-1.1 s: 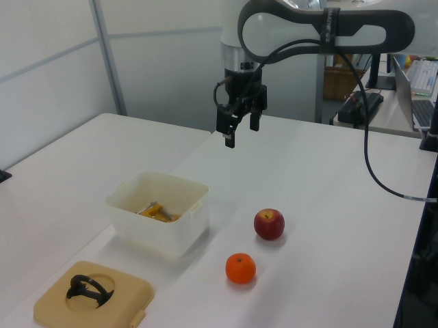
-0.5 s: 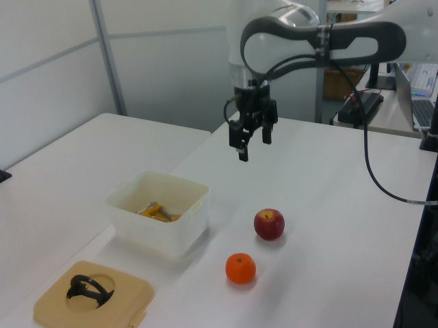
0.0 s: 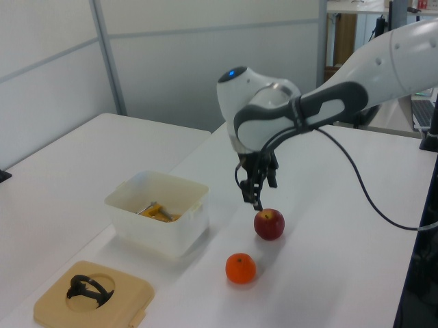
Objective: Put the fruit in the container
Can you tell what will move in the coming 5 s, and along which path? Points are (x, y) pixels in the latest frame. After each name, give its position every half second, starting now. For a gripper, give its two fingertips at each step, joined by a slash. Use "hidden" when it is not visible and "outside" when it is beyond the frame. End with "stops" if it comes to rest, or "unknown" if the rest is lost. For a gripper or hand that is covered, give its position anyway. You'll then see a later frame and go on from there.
red apple: (269, 224) (269, 224) (255, 203) (220, 167) (185, 177) (182, 215) stops
orange: (241, 269) (241, 269) (241, 269) (241, 269) (241, 269) (241, 269) (241, 269) (241, 269) (216, 231) (184, 171) (153, 210)
gripper: (273, 186)/(259, 207) (279, 211)/(268, 234) (272, 199)/(262, 219) (230, 159)/(218, 177) (201, 160)/(182, 178) (217, 188)/(202, 210) (239, 237)/(234, 262) (246, 255)/(244, 279) (224, 221)/(216, 241) (198, 166)/(182, 180) (186, 164)/(163, 178)

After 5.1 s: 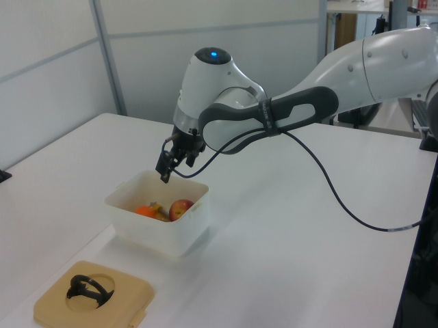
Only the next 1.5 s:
orange: (146, 219) (129, 214) stops
gripper: (188, 165)/(165, 180) (232, 165)/(212, 184) (277, 125)/(255, 142) (285, 119)/(265, 136)

